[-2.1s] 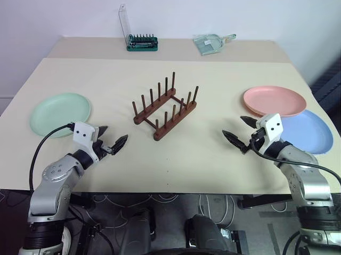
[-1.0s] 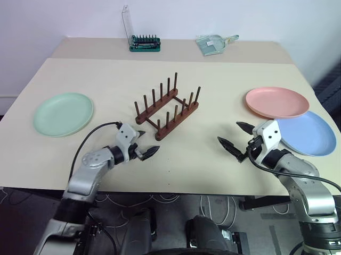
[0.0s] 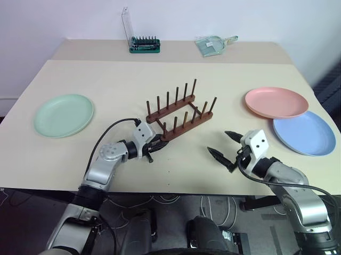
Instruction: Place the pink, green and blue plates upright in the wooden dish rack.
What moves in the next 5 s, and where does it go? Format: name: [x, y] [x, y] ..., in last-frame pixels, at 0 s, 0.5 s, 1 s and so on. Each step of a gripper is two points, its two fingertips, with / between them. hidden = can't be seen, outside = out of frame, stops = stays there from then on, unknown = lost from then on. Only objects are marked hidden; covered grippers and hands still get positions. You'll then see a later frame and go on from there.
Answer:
wooden dish rack: [181, 113] [196, 122] [202, 124] [202, 124] [201, 122] stops
pink plate: [275, 101] [275, 101] [275, 101] [275, 101] [275, 101] [275, 101] [275, 101] [276, 102] [278, 98] [281, 71] [252, 54]
left gripper: [163, 135]/[169, 141] [168, 138]/[172, 148] [169, 142]/[171, 152] [162, 151]/[163, 153] [173, 142]/[175, 144] [172, 141]/[173, 143] [172, 148]/[173, 150] [177, 146]/[178, 148] [178, 143]/[180, 145] stops
right gripper: [224, 131]/[207, 147] [227, 142]/[210, 158] [229, 146]/[217, 157] [228, 149]/[226, 151] [223, 140]/[221, 142] [230, 135]/[225, 141] [260, 121]/[246, 137] [266, 109]/[256, 119] [264, 105]/[262, 109] [264, 82]/[261, 85] [256, 52]/[252, 53]

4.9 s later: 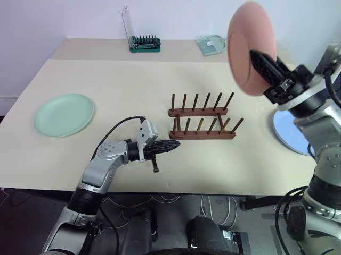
pink plate: [252, 49] [251, 70] [249, 79] [245, 95] [237, 100] stops
left gripper: [179, 142]/[181, 144] [179, 141]/[181, 143] [178, 139]/[180, 141] [177, 140]/[178, 142] [178, 140]/[179, 142] [181, 141]/[183, 143] [182, 141]/[183, 143] [181, 141]/[183, 143] [129, 108]/[138, 111] [49, 98]/[66, 90] [41, 124]/[53, 122]
right gripper: [254, 50]/[250, 51] [261, 60]/[258, 61] [259, 68]/[256, 69] [257, 76]/[253, 76] [299, 66]/[288, 62] [290, 127]/[275, 129] [285, 138]/[272, 141] [282, 139]/[274, 141] [291, 98]/[268, 114] [237, 56]/[217, 88] [179, 105]/[170, 130]

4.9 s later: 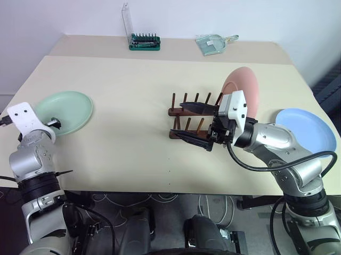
green plate: [62, 114] [69, 108] [108, 82] [158, 53] [165, 53] [172, 50] [190, 55] [209, 64] [213, 76] [213, 89] [210, 98]
left gripper: [38, 123]/[53, 120] [52, 120]/[56, 120] [77, 87]/[81, 87] [121, 47]/[125, 45] [131, 39]/[135, 37] [80, 16]/[99, 7] [103, 55]/[121, 56] [148, 110]/[160, 127] [160, 121]/[171, 141] [163, 121]/[174, 141] [163, 120]/[175, 140]
right gripper: [179, 104]/[170, 130] [181, 106]/[171, 129] [183, 96]/[173, 119] [177, 81]/[171, 105] [168, 86]/[170, 97] [172, 83]/[173, 89] [188, 81]/[187, 85] [207, 80]/[203, 81] [212, 87]/[207, 87] [213, 94]/[209, 94] [222, 83]/[204, 89]

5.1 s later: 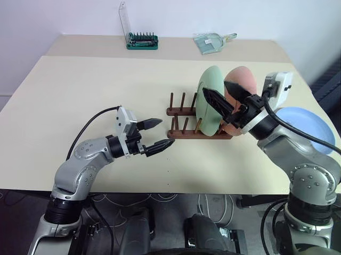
blue plate: [305, 132] [305, 132] [305, 130] [292, 88] [275, 35] [196, 27] [175, 72] [182, 86] [181, 103] stops
left gripper: [163, 120]/[175, 140] [165, 120]/[177, 139] [169, 124]/[179, 145] [168, 125]/[178, 145] [167, 126]/[178, 146] [163, 124]/[174, 144] [151, 123]/[164, 141] stops
right gripper: [224, 81]/[202, 88] [313, 61]/[280, 77] [295, 141]/[278, 146] [282, 97]/[266, 101] [270, 40]/[253, 43] [211, 25]/[188, 25] [178, 71]/[171, 71] [183, 79]/[176, 77] [188, 79]/[172, 77] [191, 71]/[174, 71] [232, 31]/[208, 49]

